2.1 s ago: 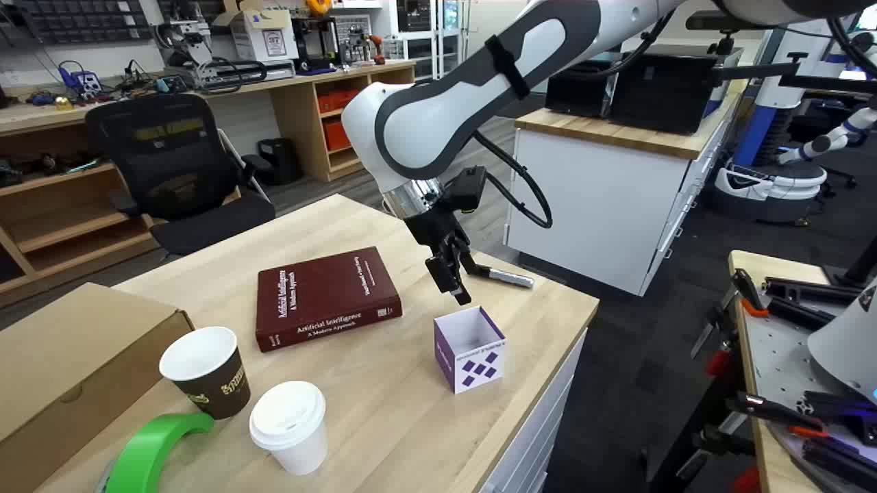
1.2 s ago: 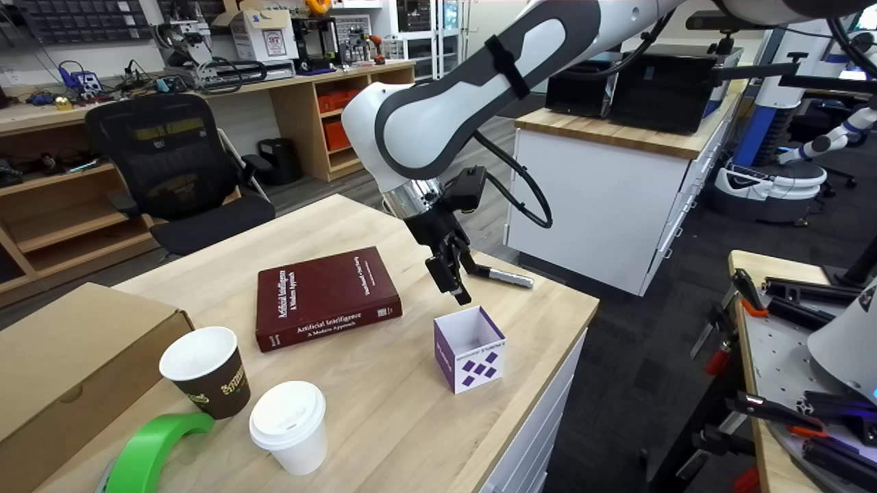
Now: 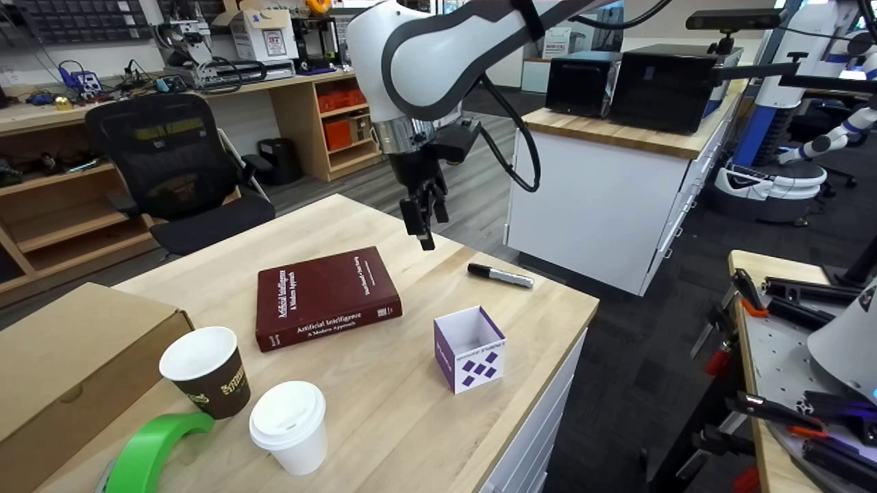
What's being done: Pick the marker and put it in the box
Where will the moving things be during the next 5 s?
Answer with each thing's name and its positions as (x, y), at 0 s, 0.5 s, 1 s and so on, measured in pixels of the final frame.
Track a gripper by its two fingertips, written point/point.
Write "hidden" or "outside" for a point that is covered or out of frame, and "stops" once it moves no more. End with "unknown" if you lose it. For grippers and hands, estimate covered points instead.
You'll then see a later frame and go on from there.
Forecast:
gripper: (444, 223)/(431, 248) (453, 215)/(435, 239) (470, 226)/(453, 251) (488, 231)/(470, 254) (498, 238)/(481, 262) (499, 242)/(481, 266) (503, 245)/(485, 267) (505, 250)/(488, 273) (505, 253)/(488, 276) stops

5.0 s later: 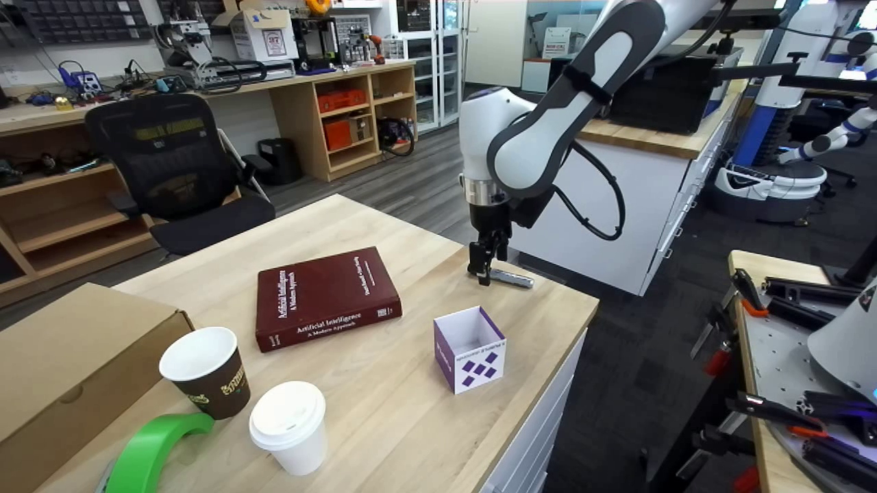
grey marker with black cap: (500, 275) (500, 275) (500, 275) (492, 268) (477, 244) (449, 230) (431, 236) (415, 243) (420, 258) (418, 280) (414, 285)
gripper: (502, 260)/(486, 282) (500, 264)/(487, 283) (496, 272)/(490, 280) (489, 267)/(485, 273) (472, 240)/(467, 247) (443, 225)/(439, 232) (415, 229)/(411, 237) (408, 239)/(405, 247) (411, 251)/(409, 260) (408, 277)/(407, 288) (403, 280)/(403, 291)

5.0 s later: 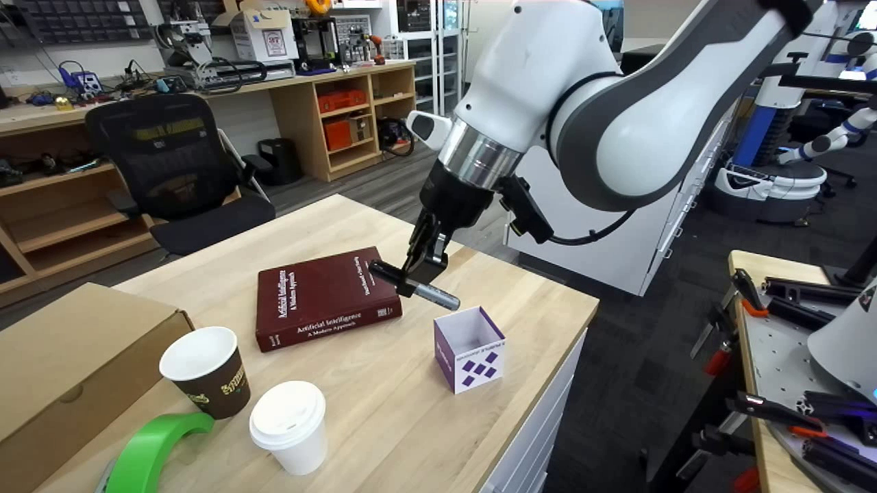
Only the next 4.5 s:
grey marker with black cap: (414, 285) (424, 291) (436, 296) (450, 305) (458, 320) (458, 327) (459, 333) stops
gripper: (403, 280)/(403, 291) (413, 286)/(413, 297) (425, 290)/(426, 301) (441, 299)/(443, 310) (447, 316)/(450, 326) (446, 313)/(456, 337) (446, 302)/(464, 340) (446, 292)/(464, 330) (447, 258)/(466, 296) (430, 212)/(442, 248)

